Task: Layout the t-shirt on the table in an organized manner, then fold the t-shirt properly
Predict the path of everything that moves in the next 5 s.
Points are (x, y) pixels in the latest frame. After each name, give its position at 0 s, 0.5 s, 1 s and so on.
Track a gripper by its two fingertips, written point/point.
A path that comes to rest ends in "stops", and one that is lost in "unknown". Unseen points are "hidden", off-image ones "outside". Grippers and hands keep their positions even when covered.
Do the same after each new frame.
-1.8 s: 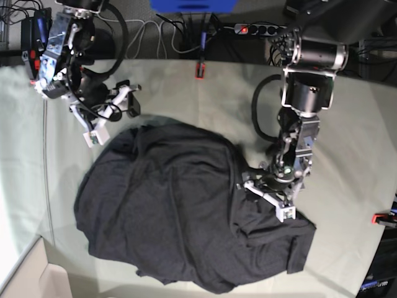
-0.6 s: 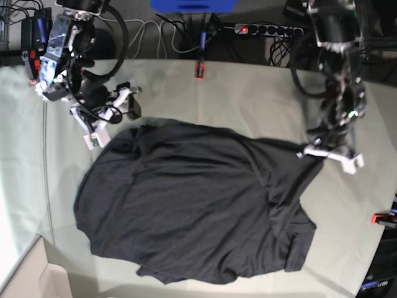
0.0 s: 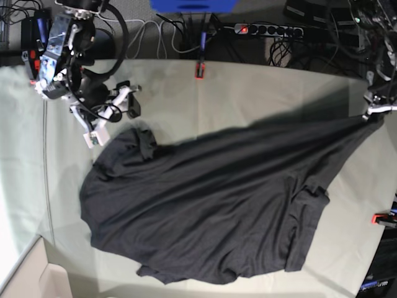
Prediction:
dark grey t-shirt: (220, 198) (221, 197) (221, 196) (218, 181) (223, 171) (222, 170) (220, 170) (217, 174) (217, 205) (187, 264) (187, 253)
robot's left gripper: (376, 118)/(375, 118) (378, 115)/(377, 116) (379, 115)/(378, 116) (389, 113)/(389, 114) outside (387, 98)/(387, 99) (379, 115)/(378, 116) (374, 115)/(373, 115) (365, 204)/(364, 204) outside outside
robot's right gripper: (136, 112)/(119, 116) (135, 133)/(120, 134) (133, 132)/(132, 132) (102, 104)/(101, 105) (99, 82)/(98, 83) (107, 76)/(105, 76) (113, 77)/(111, 78) (85, 83)/(83, 83) (57, 162)/(55, 162) outside outside

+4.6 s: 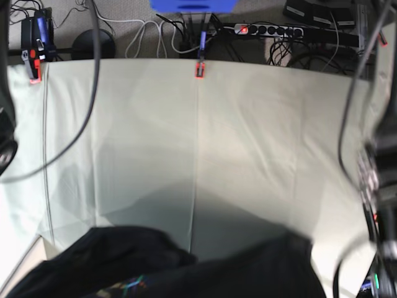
dark grey t-shirt: (180, 276) (188, 247) (197, 218) (205, 189) (207, 176) (207, 165) (205, 162) (205, 167) (205, 176) (205, 187) (205, 190)
robot's left gripper: outside outside (350, 186)/(349, 186) (377, 158)/(376, 159) (373, 118)/(372, 118) (369, 103)/(369, 104) (365, 93)/(365, 93) (368, 103)/(367, 104) (375, 134)/(374, 135) (373, 140)/(373, 141) (354, 180)/(353, 181)
robot's right gripper: outside outside (80, 152)/(79, 153) (55, 108)/(53, 108) (50, 84)/(48, 84) (54, 66)/(53, 66) (57, 63)/(55, 64) (61, 70)/(59, 70) (56, 111)/(54, 111) (51, 117)/(49, 118) (61, 146)/(59, 146)

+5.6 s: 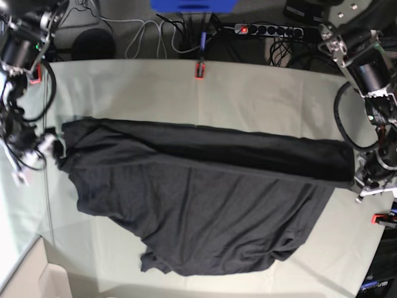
dark grey t-shirt: (205, 191) (205, 191) (205, 191) (205, 191) (205, 191) (204, 190) (203, 188) (202, 182) (200, 174) (189, 204) (172, 242)
robot's left gripper: (356, 186)/(354, 189) (364, 161)/(349, 184) (351, 148)/(332, 167) (344, 159)/(343, 160) (350, 154)/(350, 155) (350, 154)/(349, 155) (360, 156)/(359, 156) outside outside (380, 245)/(380, 246) outside
robot's right gripper: (61, 153)/(46, 154) (52, 119)/(35, 120) (60, 105)/(43, 106) (70, 123)/(53, 123) (71, 125)/(57, 124) (66, 125)/(65, 124) (39, 121)/(38, 121) (1, 125)/outside outside (1, 211)/outside outside

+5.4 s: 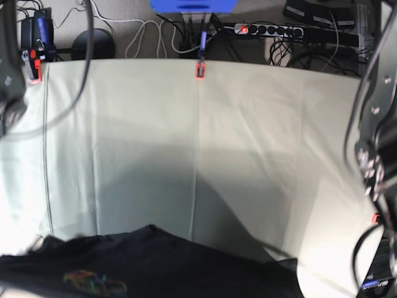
dark grey t-shirt: (158, 273) (169, 234) (180, 195) (189, 161) (192, 152) stops
robot's left gripper: outside (355, 218)/(355, 219) (374, 144)/(373, 145) (363, 113)/(363, 114) (376, 101)/(376, 102) (365, 100)/(365, 101) (363, 88)/(361, 107) (383, 167)/(381, 193) (344, 207)/(320, 219) (342, 202)/(317, 209) (339, 188)/(313, 194)
robot's right gripper: outside outside (27, 103)/(25, 103) (30, 80)/(29, 80) (38, 65)/(36, 65) (42, 65)/(31, 65) (43, 64)/(24, 64) (27, 128)/(8, 127) (50, 174)/(32, 172) (65, 172)/(48, 169) (65, 170)/(48, 168)

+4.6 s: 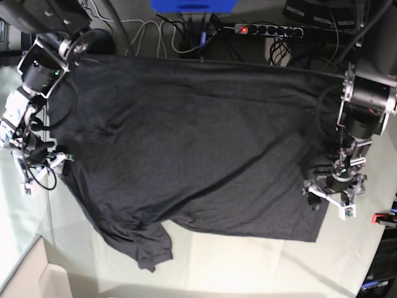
dark grey t-shirt: (192, 149) (192, 149) (192, 149) (192, 149) (192, 149) (192, 146) (192, 145) (192, 145) (192, 144) (191, 139) (191, 127)
robot's left gripper: (341, 201)/(315, 207) (338, 187)/(313, 192) (325, 189)/(324, 189) (325, 189)/(324, 189) (325, 191)/(324, 191) (333, 190)/(332, 191) (336, 176)/(335, 177) (336, 176)/(334, 177) (337, 173)/(336, 173) (334, 170)/(333, 171) (356, 151)/(355, 151)
robot's right gripper: (67, 170)/(49, 168) (65, 170)/(48, 168) (71, 184)/(54, 182) (84, 188)/(69, 184) (74, 180)/(73, 180) (55, 167)/(55, 167) (60, 159)/(59, 159) (68, 179)/(51, 176) (76, 177)/(70, 176) (51, 151)/(50, 151) (58, 124)/(57, 124)

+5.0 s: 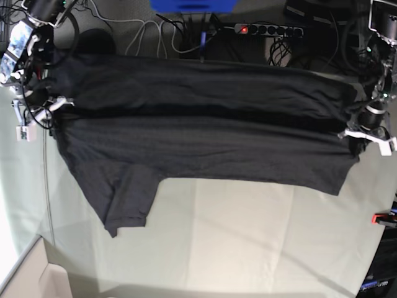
robot's left gripper: (356, 151)/(355, 151) (349, 139)/(341, 143) (378, 173)/(362, 188) (345, 181)/(323, 190) (335, 185)/(333, 185) (335, 184)/(334, 185) (335, 184)/(334, 185) (335, 186)/(334, 187) (343, 233)/(342, 234) (344, 240)/(343, 240) (350, 216)/(349, 217)
robot's right gripper: (58, 124)/(57, 124) (63, 119)/(50, 119) (61, 132)/(42, 131) (56, 147)/(38, 146) (59, 171)/(41, 169) (74, 170)/(59, 166) (78, 167)/(63, 163) (82, 167)/(81, 166) (70, 211)/(69, 211) (51, 220)/(50, 220) (52, 170)/(51, 170)

